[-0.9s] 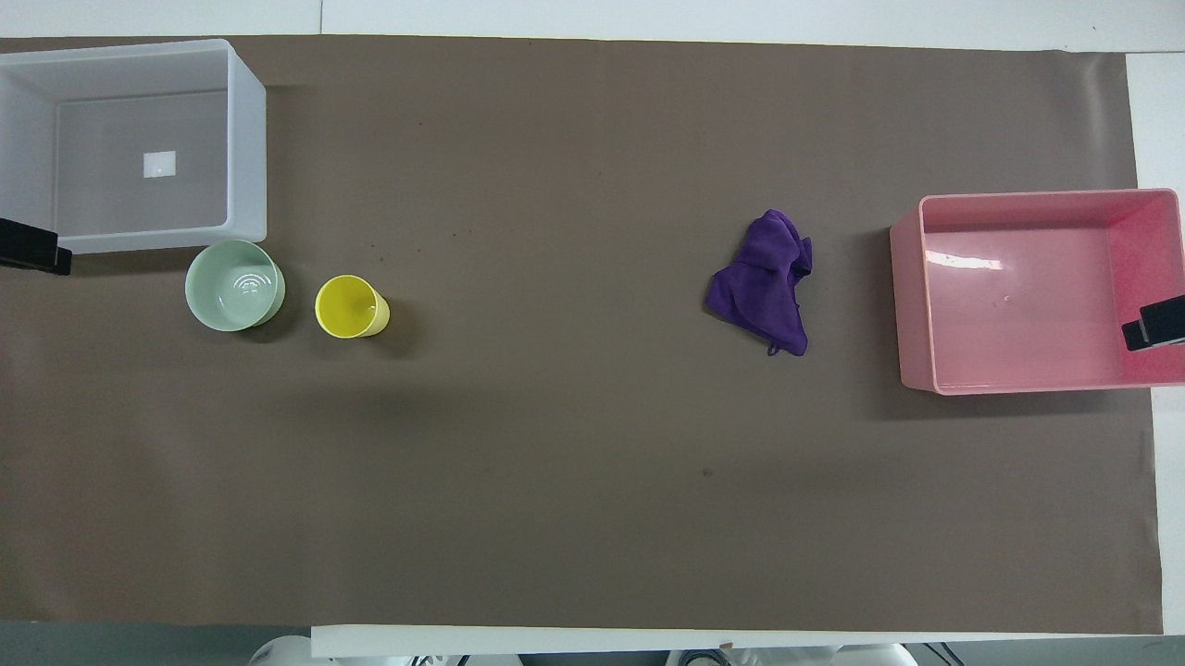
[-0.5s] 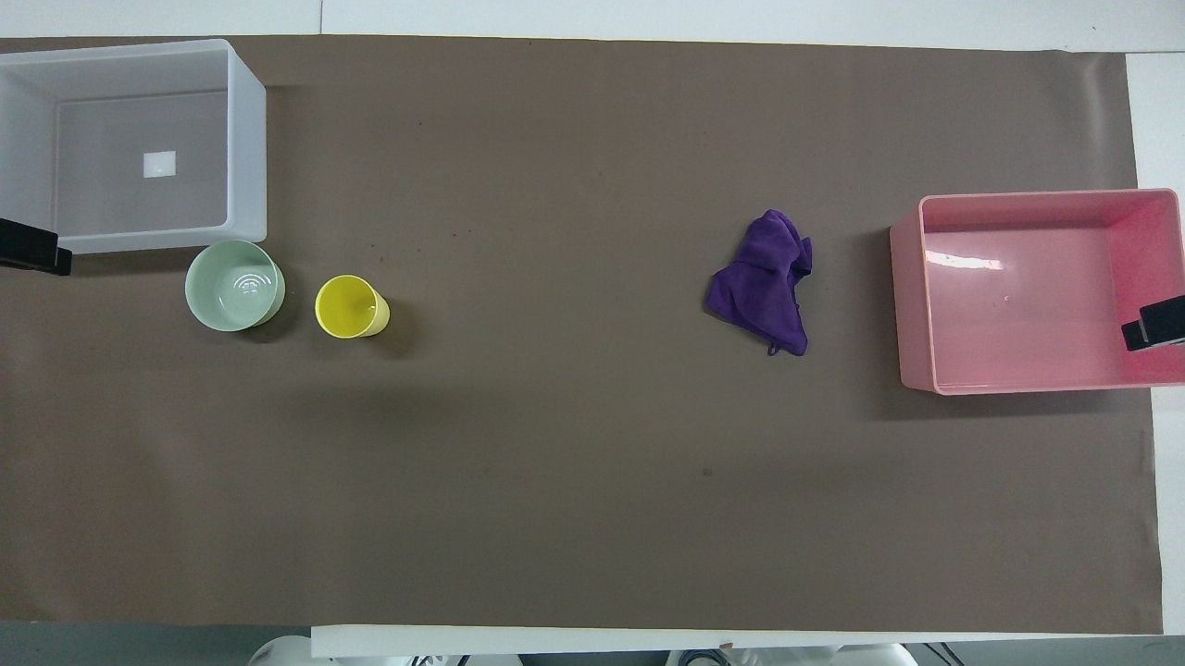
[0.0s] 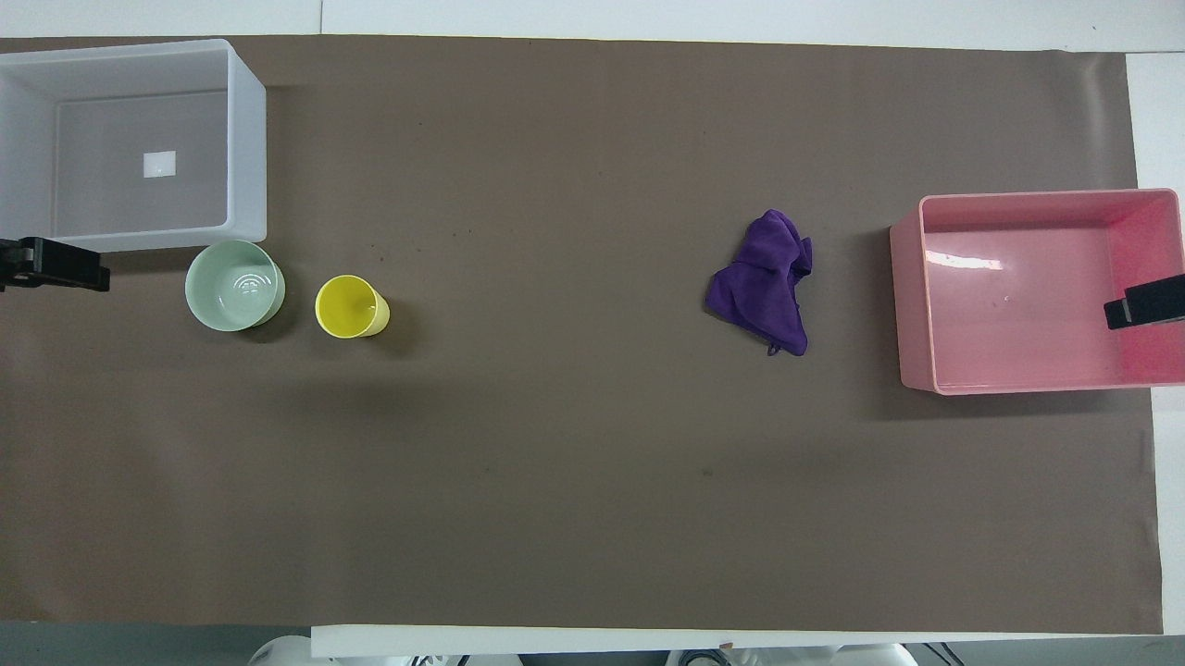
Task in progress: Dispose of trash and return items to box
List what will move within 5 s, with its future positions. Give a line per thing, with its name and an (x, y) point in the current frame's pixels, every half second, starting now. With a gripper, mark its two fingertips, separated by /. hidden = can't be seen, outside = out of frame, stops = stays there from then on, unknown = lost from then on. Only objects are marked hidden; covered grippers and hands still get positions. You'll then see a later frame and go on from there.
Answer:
pale green bowl: (235, 287) (235, 287) (234, 290) (231, 307) (234, 310) (199, 292) (141, 248) (150, 178) (162, 140) stops
purple cloth: (765, 283) (765, 283) (765, 283) (771, 281) (825, 267) (971, 265) (1086, 301) (1019, 307) (980, 311) stops
left gripper: (109, 274)/(107, 285) (188, 307)/(186, 318) (237, 318)/(231, 329) (234, 317)/(220, 328) (212, 306)/(203, 316) (160, 284)/(154, 295) (93, 250)/(89, 260) (110, 178)/(105, 188) (131, 139)/(105, 154) (132, 142)/(54, 162) (270, 251)/(255, 264)
right gripper: (1105, 307)/(1109, 324) (884, 262)/(897, 275) (745, 250)/(769, 262) (757, 253)/(770, 263) (819, 221)/(826, 236) (988, 210)/(991, 229) (1108, 263)/(1110, 275) (1048, 270)/(1053, 280) (1001, 266)/(1009, 279) (983, 242)/(991, 260) (1064, 297)/(1071, 315)

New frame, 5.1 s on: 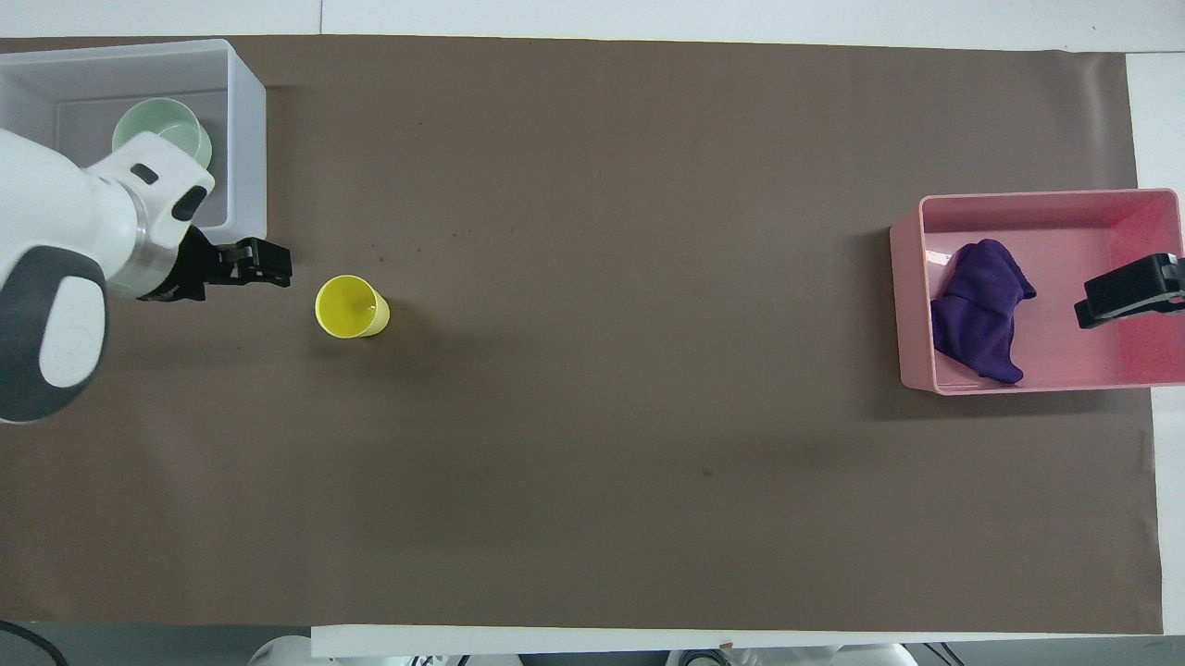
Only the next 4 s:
yellow cup: (352, 307) (352, 307) (351, 307) (349, 303) (319, 261) (120, 152) (140, 132) stops
left gripper: (291, 266)/(285, 279) (328, 300)/(318, 310) (343, 297)/(324, 308) (343, 294)/(329, 305) (307, 248)/(296, 263) (86, 146)/(82, 159) (118, 125)/(107, 138) (127, 164)/(87, 179) (85, 261)/(82, 272)
right gripper: (1076, 305)/(1083, 324) (1083, 338)/(1090, 356) stops

